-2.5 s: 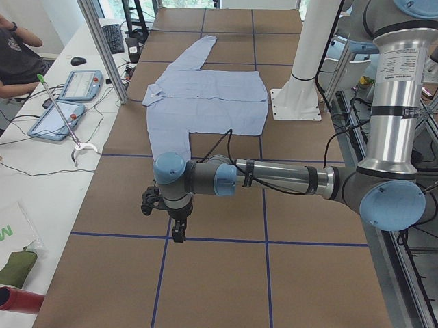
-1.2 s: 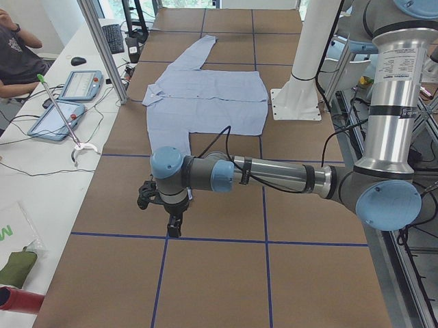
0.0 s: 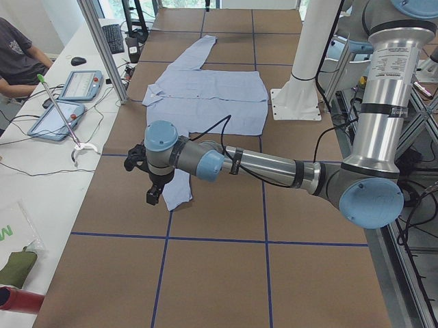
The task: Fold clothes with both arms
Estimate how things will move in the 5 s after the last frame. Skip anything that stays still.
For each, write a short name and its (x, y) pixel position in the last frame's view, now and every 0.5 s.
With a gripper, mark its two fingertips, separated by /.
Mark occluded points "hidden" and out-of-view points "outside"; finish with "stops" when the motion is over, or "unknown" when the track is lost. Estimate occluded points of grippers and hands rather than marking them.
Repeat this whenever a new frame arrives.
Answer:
robot's right gripper: (209, 11)/(208, 7) (208, 21)/(208, 17) (209, 30)/(211, 26) (212, 35)/(214, 31) (214, 37)/(215, 33) (213, 38)/(214, 35) (214, 39)/(215, 36) (215, 39)/(216, 37) (215, 39)/(216, 37) (215, 37)/(215, 37) (214, 33)/(214, 33)

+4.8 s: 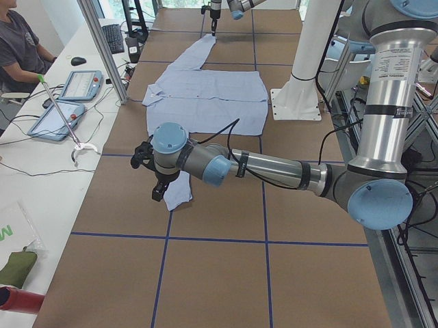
robot's right gripper: (214, 36)/(214, 36) (212, 31)/(212, 31) (203, 30)/(203, 30) (195, 41)/(195, 41) (184, 53)/(184, 53) (176, 61)/(176, 61) (175, 65)/(175, 65) (177, 75)/(177, 75) (181, 80)/(181, 80) (182, 86)/(182, 86) (183, 97)/(183, 97)

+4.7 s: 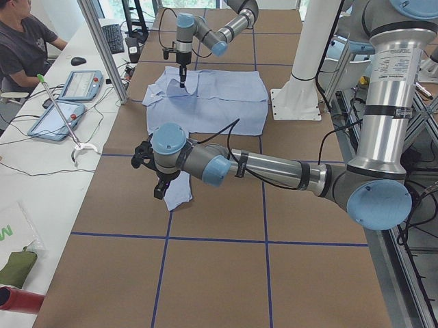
robot's left gripper: (162, 194)/(173, 173) (162, 193)/(173, 172) (163, 192)/(174, 171) (164, 192)/(173, 170) (172, 187)/(177, 167) (184, 192)/(185, 174) (181, 203)/(180, 187) (177, 205)/(177, 193) (177, 205)/(176, 196) (177, 206)/(177, 199) (178, 207)/(177, 200)
robot's right gripper: (183, 88)/(183, 88) (183, 102)/(183, 102) (185, 111)/(184, 107) (188, 103)/(188, 94) (192, 77)/(193, 68) (201, 56)/(202, 47) stops

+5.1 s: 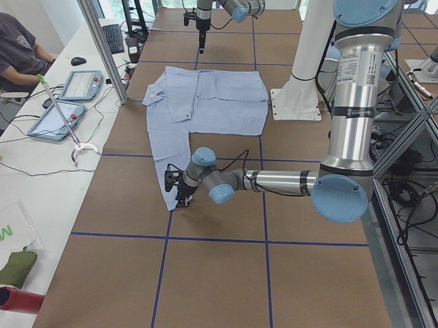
light blue shirt: (198, 114) (198, 114) (198, 114) (198, 114) (198, 114) (199, 113) (200, 110) (201, 108) (203, 105) (205, 102) (205, 101)
robot's left gripper: (178, 207)/(177, 200) (178, 207)/(178, 200) (179, 206)/(178, 200) (179, 206)/(179, 200) (179, 202)/(179, 202) (178, 192)/(178, 191) (177, 158)/(177, 158) (176, 112)/(176, 112) (177, 81)/(177, 81) (177, 65)/(177, 65) (179, 60)/(179, 60)
robot's right gripper: (202, 54)/(202, 45) (202, 54)/(202, 45) (202, 54)/(202, 45) (202, 53)/(202, 45) (202, 53)/(202, 45) (203, 53)/(203, 44) (206, 50)/(206, 42) (211, 45)/(211, 37) (215, 37)/(214, 29) (215, 30)/(214, 23) (215, 29)/(214, 22)

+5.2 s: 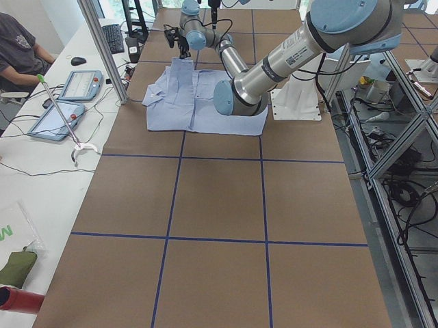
robot's left gripper: (181, 59)/(181, 59) (189, 61)/(189, 61) (195, 64)/(195, 64) (203, 72)/(203, 72) (204, 74)/(204, 74) (209, 82)/(207, 70) (212, 90)/(211, 75) stops
robot's right gripper: (215, 29)/(214, 22) (214, 30)/(214, 22) (214, 31)/(213, 23) (214, 31)/(213, 23) (214, 31)/(213, 23) (214, 32)/(213, 25) (223, 45)/(222, 39) (233, 57)/(232, 51) (242, 66)/(242, 60) (249, 73)/(249, 66) (250, 74)/(250, 67)

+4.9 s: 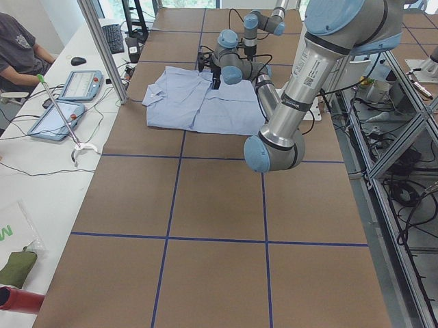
robot's left gripper: (213, 89)/(212, 74) (213, 89)/(213, 74) (213, 89)/(212, 74) (213, 89)/(212, 74) (212, 89)/(212, 74) (212, 89)/(211, 74) (213, 98)/(212, 83) (220, 117)/(219, 103) (236, 130)/(235, 117) (244, 133)/(243, 122) (246, 134)/(245, 124)

